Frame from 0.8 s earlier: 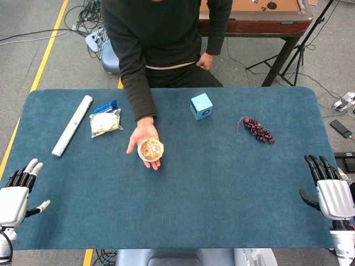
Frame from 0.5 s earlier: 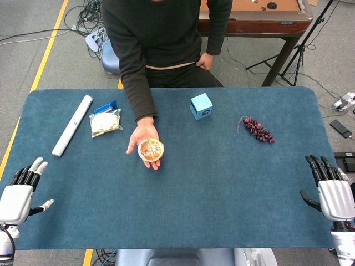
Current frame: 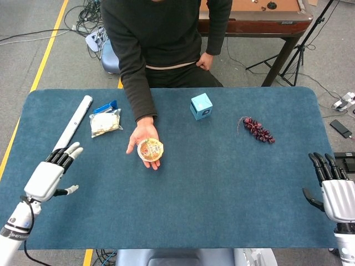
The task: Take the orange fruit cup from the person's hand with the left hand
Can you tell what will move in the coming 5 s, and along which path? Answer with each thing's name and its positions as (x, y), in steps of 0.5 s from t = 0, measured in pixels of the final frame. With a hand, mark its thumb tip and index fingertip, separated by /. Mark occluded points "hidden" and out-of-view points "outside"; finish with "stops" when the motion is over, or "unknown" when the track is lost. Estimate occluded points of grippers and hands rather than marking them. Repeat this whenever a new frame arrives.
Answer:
orange fruit cup: (150, 150) (150, 149) (150, 149) (150, 149) (148, 148) (132, 147) (117, 155) (118, 163) (113, 162) (106, 161) (106, 161)
left robot hand: (78, 187)/(82, 149) (114, 171)/(129, 136) (130, 167)/(149, 136) (143, 163)/(164, 137) (143, 161)/(159, 139) (130, 161)/(144, 137) (115, 169)/(129, 145) (115, 175)/(129, 152) (111, 174)/(124, 152) (106, 173)/(123, 142) (84, 163)/(90, 127)
right robot hand: (304, 189)/(310, 155) (296, 193)/(300, 156) (299, 195)/(304, 158) (302, 197)/(309, 159) (305, 198)/(312, 160) (304, 198)/(311, 159) (302, 197)/(308, 159) (305, 198)/(312, 160) stops
human hand on the left: (128, 152)/(148, 167) (126, 153)/(147, 167) (127, 153)/(147, 168) (127, 153)/(147, 168) (128, 153)/(148, 167) (129, 153)/(149, 165) (131, 154)/(150, 165) (137, 154)/(153, 164) (142, 154)/(156, 163) stops

